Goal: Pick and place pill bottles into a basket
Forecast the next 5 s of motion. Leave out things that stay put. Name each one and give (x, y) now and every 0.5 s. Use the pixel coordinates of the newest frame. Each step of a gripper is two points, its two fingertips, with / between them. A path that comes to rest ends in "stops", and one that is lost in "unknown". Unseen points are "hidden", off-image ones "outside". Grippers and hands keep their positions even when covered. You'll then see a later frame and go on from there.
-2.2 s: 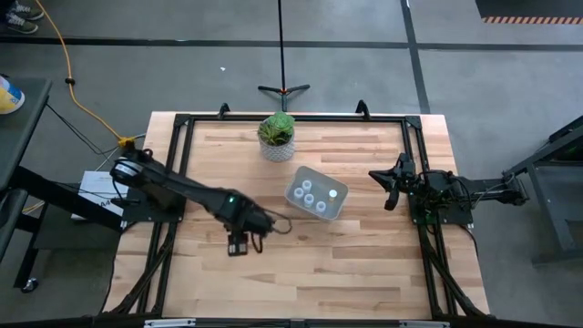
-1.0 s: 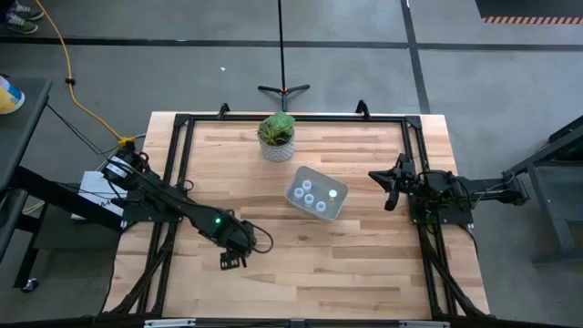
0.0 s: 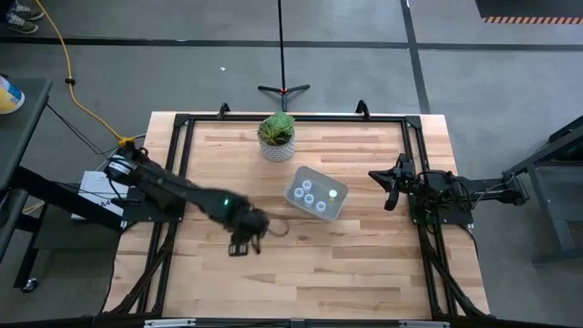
robot's left gripper: (246, 224)/(247, 236) (300, 177)/(302, 189) (319, 173)/(320, 184) (317, 178)/(317, 189) (318, 181)/(318, 192) (318, 182)/(318, 192) (317, 186)/(316, 197) (317, 186)/(316, 197) (318, 185)/(316, 197) (323, 174)/(322, 191) (323, 170)/(322, 171)

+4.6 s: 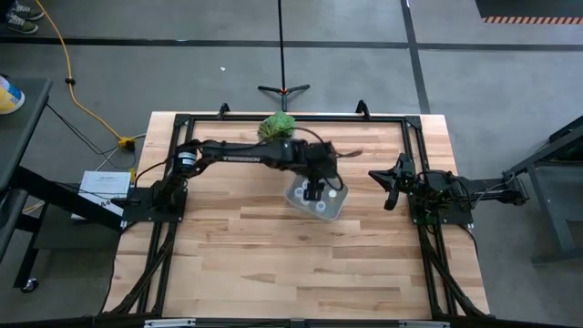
robot's left gripper: (325, 168)/(325, 184) (315, 168)/(314, 170) (271, 164)/(271, 166) (235, 172)/(235, 173) (228, 183)/(228, 184) stops
robot's right gripper: (369, 173)/(369, 173) (368, 175)/(368, 175) (367, 179)/(367, 178) (369, 177)/(369, 177) (370, 179)/(370, 179) (368, 184)/(368, 184) stops

